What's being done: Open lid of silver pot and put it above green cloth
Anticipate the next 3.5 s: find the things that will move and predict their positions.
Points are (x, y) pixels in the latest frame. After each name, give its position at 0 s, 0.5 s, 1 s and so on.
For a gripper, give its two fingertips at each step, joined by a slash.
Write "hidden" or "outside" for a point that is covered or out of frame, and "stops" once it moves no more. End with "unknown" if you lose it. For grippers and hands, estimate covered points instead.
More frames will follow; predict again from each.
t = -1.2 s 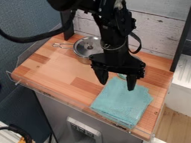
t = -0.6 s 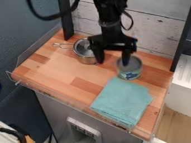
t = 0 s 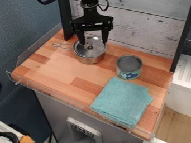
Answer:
silver pot lid: (90, 47) (90, 47) (90, 47) (88, 47) (99, 49) (119, 73) (130, 99) (125, 105)
black robot gripper: (83, 45)/(104, 44) (81, 47)/(101, 46) (81, 48)/(96, 47) (83, 47)/(92, 46) (95, 50)/(104, 49) (114, 73)/(124, 73) (124, 98)/(135, 100) (116, 104)/(131, 107)

